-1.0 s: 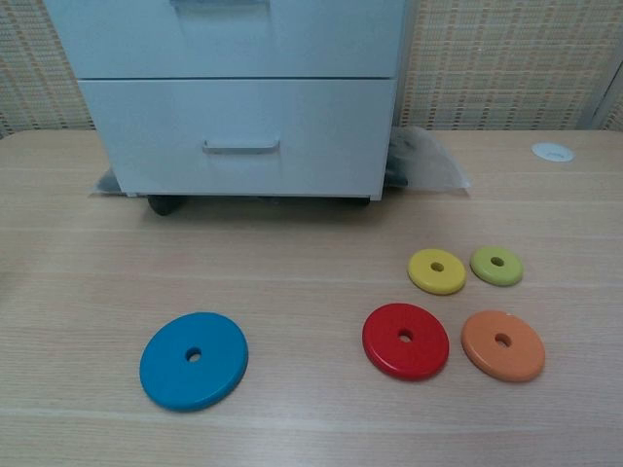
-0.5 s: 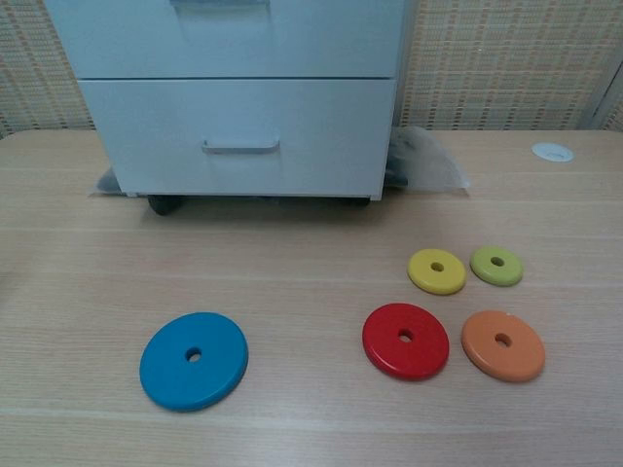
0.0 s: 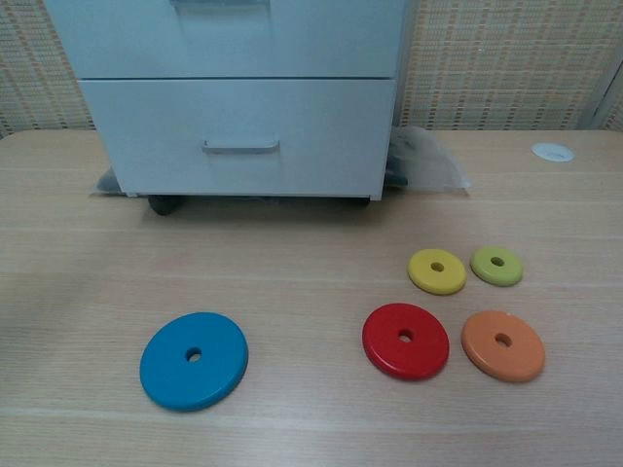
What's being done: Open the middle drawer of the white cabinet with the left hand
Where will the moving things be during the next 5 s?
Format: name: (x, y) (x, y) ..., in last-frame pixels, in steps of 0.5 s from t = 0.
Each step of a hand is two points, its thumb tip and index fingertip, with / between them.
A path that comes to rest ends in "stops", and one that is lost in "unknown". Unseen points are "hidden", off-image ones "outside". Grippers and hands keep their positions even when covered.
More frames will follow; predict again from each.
white drawer with handle: (226, 8) (226, 8) (226, 8) (226, 8) (225, 10) (219, 16) (210, 25) (201, 33) (191, 43) (183, 52) (182, 54)
five-fingered robot hand: outside (63, 30)/(125, 8) (133, 3)/(188, 0) (158, 3)/(212, 0) (167, 10)/(220, 3) (161, 16)/(216, 6) (148, 25)/(207, 13) (128, 32)/(198, 22) (112, 40)/(191, 32) (92, 53)/(182, 42) (51, 27)/(149, 15)

